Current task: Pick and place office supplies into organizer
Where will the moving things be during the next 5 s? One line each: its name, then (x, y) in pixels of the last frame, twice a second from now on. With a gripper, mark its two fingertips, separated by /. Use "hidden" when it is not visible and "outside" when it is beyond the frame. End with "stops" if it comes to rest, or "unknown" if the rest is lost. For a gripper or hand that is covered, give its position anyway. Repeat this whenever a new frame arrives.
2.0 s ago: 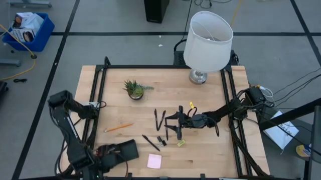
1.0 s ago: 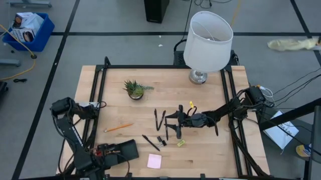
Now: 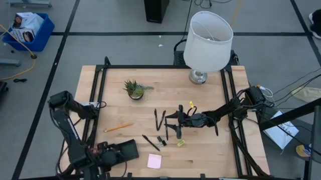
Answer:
yellow-green eraser: (181, 143) (181, 143) (181, 143) (181, 143) (181, 143) (181, 143) (181, 143) (181, 143) (178, 144) (172, 148) (166, 152)
robot's left gripper: (114, 159)/(114, 165) (119, 150)/(119, 157) (126, 136)/(128, 142) (132, 137)/(133, 144) (135, 128)/(136, 134) (138, 131)/(137, 138) (138, 131)/(137, 138) (138, 131)/(137, 138) (138, 131)/(137, 138) (138, 131)/(137, 138) (136, 125)/(136, 132)
robot's right gripper: (164, 124)/(165, 117) (164, 124)/(165, 117) (165, 131)/(165, 124) (179, 143)/(176, 137) (183, 145)/(180, 138) (183, 144)/(181, 138) (183, 145)/(181, 139) (183, 144)/(182, 142) (181, 146)/(181, 144) (178, 147)/(178, 145) (168, 153)/(167, 151)

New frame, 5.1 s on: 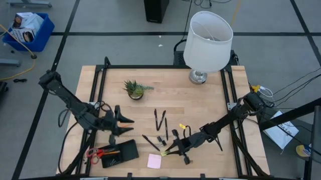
yellow-green eraser: (165, 153) (146, 158) (140, 154) (141, 145) (142, 136) (141, 135) (140, 135) (138, 135) (138, 134) (138, 136) (138, 139)
robot's left gripper: (135, 121)/(134, 128) (130, 116)/(129, 122) (129, 116)/(128, 122) (132, 124)/(131, 130) (135, 129)/(134, 134) (138, 130)/(138, 135) (138, 130)/(138, 135) (138, 130)/(138, 136) (138, 133)/(138, 135) (137, 138)/(137, 139) (136, 139)/(136, 139)
robot's right gripper: (166, 154)/(165, 152) (148, 158)/(148, 156) (133, 165)/(132, 163) (136, 147)/(136, 145) (142, 134)/(142, 132) (141, 136)/(142, 134) (141, 135)/(141, 133) (140, 134)/(140, 133) (139, 136)/(139, 134) (141, 141)/(141, 139) (151, 153)/(151, 150)

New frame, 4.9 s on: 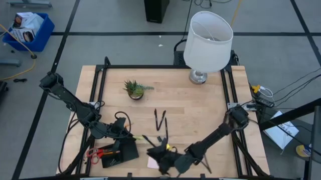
yellow-green eraser: (139, 138) (134, 143) (130, 148) (122, 150) (116, 156) (114, 161) (111, 162) hidden hidden hidden hidden
robot's left gripper: (137, 138)/(136, 139) (134, 144)/(134, 145) (129, 147)/(129, 148) (118, 148)/(118, 148) (116, 159)/(117, 160) (109, 162)/(109, 163) (109, 164)/(109, 165) (107, 158)/(108, 162) stops
robot's right gripper: (147, 152)/(147, 149) (175, 136)/(174, 132) (193, 121)/(192, 118) stops

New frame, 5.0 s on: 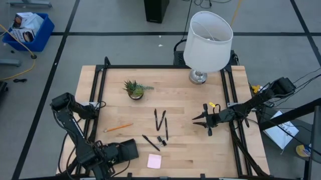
robot's left gripper: (105, 156)/(109, 163) (102, 152)/(105, 160) (102, 151)/(106, 159) (108, 137)/(111, 145) (106, 120)/(108, 128) (101, 119)/(103, 126) (103, 124)/(104, 131) (104, 131)/(105, 138) (103, 129)/(104, 135) (103, 129)/(103, 135) (106, 124)/(108, 130)

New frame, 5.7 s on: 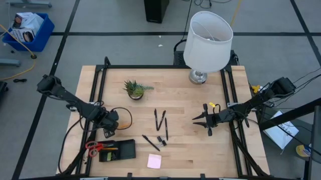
orange pencil: (118, 127) (118, 127) (118, 127) (118, 127) (118, 127) (118, 127) (118, 127) (118, 127) (119, 125) (119, 121) (120, 117)
robot's left gripper: (109, 122)/(111, 128) (110, 125)/(113, 130) (110, 126)/(113, 131) (109, 125)/(112, 130) (109, 123)/(112, 129) (109, 122)/(112, 127) (110, 121)/(110, 128) (110, 122)/(110, 127) (111, 125)/(111, 125) (115, 126)/(115, 126) (115, 127)/(116, 127)

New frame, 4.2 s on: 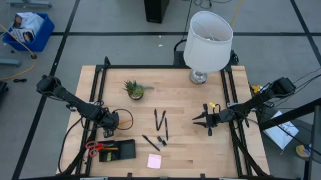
orange pencil: (119, 123) (119, 120) (120, 116) stops
robot's left gripper: (111, 125)/(112, 126) (116, 127)/(116, 127) (115, 126)/(116, 127) (114, 113)/(115, 118) (114, 107)/(118, 111) (130, 102)/(135, 103) (139, 106)/(141, 111) (146, 111)/(145, 119) (136, 111)/(136, 118) (127, 115)/(126, 123) (128, 119)/(126, 126)
robot's right gripper: (194, 123)/(193, 120) (194, 123)/(193, 120) (194, 123)/(193, 120) (194, 123)/(193, 120) (194, 123)/(193, 120) (194, 123)/(193, 120) (194, 123)/(193, 120) (194, 123)/(193, 120) (194, 123)/(193, 120) (194, 123)/(193, 120) (194, 116)/(194, 113)

